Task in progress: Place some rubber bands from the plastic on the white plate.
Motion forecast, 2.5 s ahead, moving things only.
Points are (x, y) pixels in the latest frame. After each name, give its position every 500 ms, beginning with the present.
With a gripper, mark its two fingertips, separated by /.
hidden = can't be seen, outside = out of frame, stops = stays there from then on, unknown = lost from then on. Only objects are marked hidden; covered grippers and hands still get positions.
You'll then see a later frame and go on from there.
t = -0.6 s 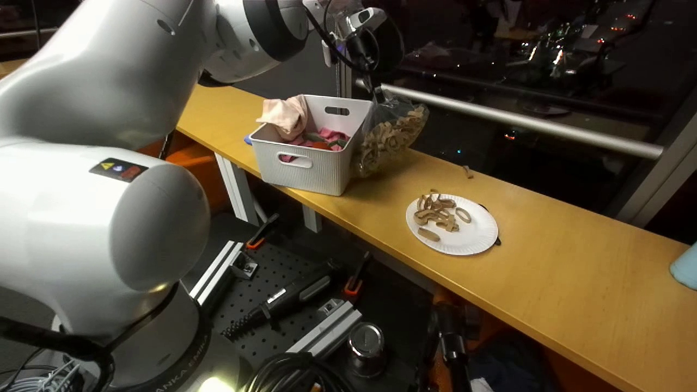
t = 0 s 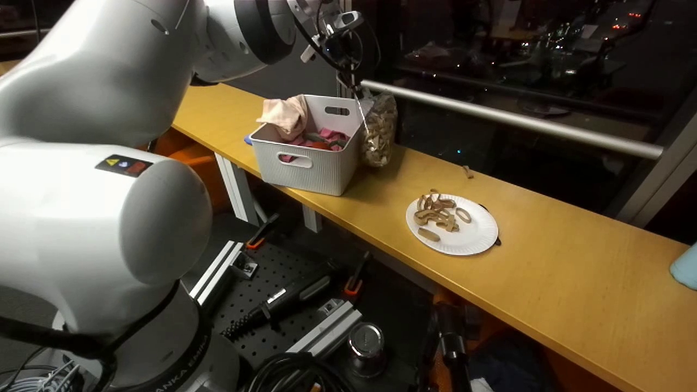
clear plastic bag of rubber bands: (377, 131) (369, 128) (366, 131) (367, 139) (360, 146) (355, 151)
white plastic basket with cloths: (310, 145) (307, 145) (303, 144) (302, 144) (299, 144) (296, 144)
gripper: (362, 98)/(362, 98) (350, 101)/(350, 101) (347, 107)/(346, 107) (344, 115)/(344, 115) (331, 126)/(331, 126) (332, 129)/(324, 129)

